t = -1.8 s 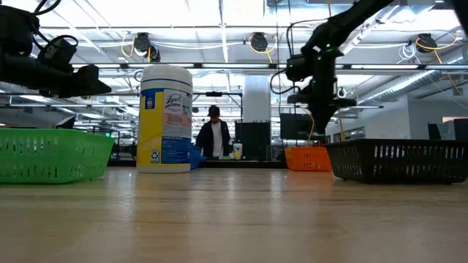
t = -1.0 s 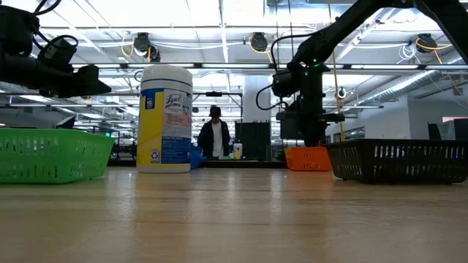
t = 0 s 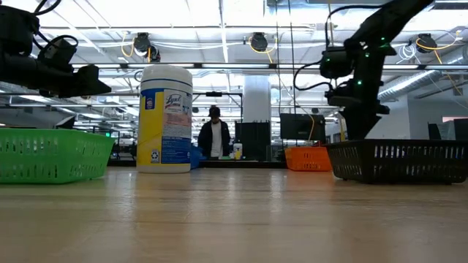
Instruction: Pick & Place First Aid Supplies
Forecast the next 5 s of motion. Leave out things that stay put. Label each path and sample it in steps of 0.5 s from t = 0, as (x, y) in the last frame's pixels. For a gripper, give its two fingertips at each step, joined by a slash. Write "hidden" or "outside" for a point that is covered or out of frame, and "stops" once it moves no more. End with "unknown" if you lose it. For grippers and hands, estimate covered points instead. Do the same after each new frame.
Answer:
robot's right gripper: (349, 134)/(355, 133) (347, 150)/(352, 149) (351, 161)/(353, 161) (365, 147)/(365, 147) (364, 129)/(364, 129) (321, 131)/(321, 131) (313, 147)/(313, 147) (306, 147)/(311, 146) (303, 132)/(312, 132) (327, 131)/(335, 130) (340, 138)/(348, 137)

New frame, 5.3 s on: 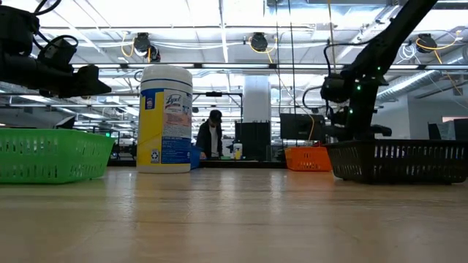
small first aid packet: hidden hidden hidden (331, 137) (315, 134) hidden hidden hidden hidden hidden hidden
robot's right gripper: (345, 151)/(353, 150) (347, 161)/(352, 160) (352, 150)/(353, 150) (350, 132)/(350, 131) (317, 128)/(317, 128) (310, 132)/(310, 132) (308, 144)/(309, 144) (306, 139)/(314, 137) (330, 128)/(334, 125) (346, 143)/(349, 139) (349, 152)/(352, 149)

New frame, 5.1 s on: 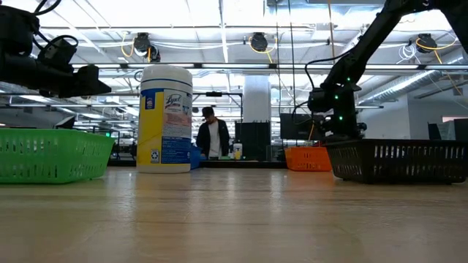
small white packet: hidden hidden hidden hidden hidden (317, 128) (304, 135) hidden hidden hidden hidden
robot's right gripper: (348, 153)/(351, 149) (351, 156)/(352, 154) (350, 153)/(350, 153) (356, 131)/(356, 131) (355, 121)/(355, 121) (323, 120)/(323, 120) (312, 126)/(312, 126) (306, 145)/(306, 145) (304, 140)/(310, 138) (331, 129)/(332, 125) (353, 134)/(352, 129)

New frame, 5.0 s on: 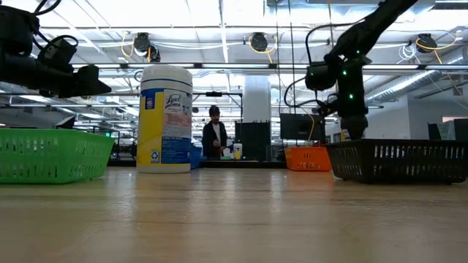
robot's right gripper: (353, 134)/(352, 129) (346, 151)/(345, 146) (342, 152)/(342, 148) (346, 153)/(346, 153) (338, 143)/(338, 142) (355, 149)/(354, 146) (353, 151)/(353, 147) (355, 151)/(362, 149) (334, 149)/(343, 150) (340, 154)/(348, 156) (348, 155)/(352, 156)

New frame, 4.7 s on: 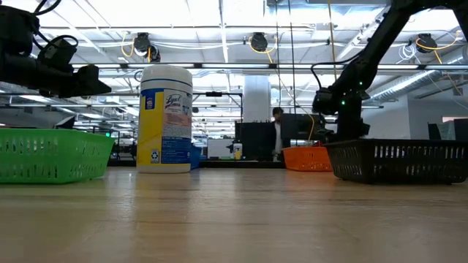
robot's right gripper: (342, 155)/(350, 157) (351, 155)/(351, 155) (351, 149)/(351, 149) (363, 132)/(363, 132) (332, 130)/(332, 130) (311, 135)/(311, 135) (309, 142)/(314, 142) (280, 110)/(292, 112) (304, 76)/(315, 77) (336, 81)/(347, 81) (347, 96)/(357, 96)

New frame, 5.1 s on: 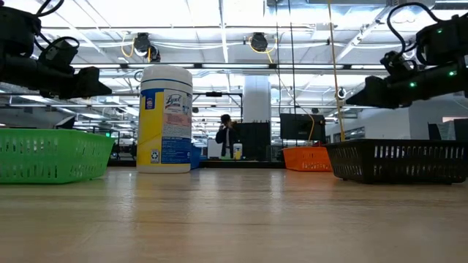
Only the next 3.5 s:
robot's right gripper: (350, 102)/(360, 102) (358, 112)/(369, 113) (359, 101)/(370, 102) (359, 90)/(370, 92) stops

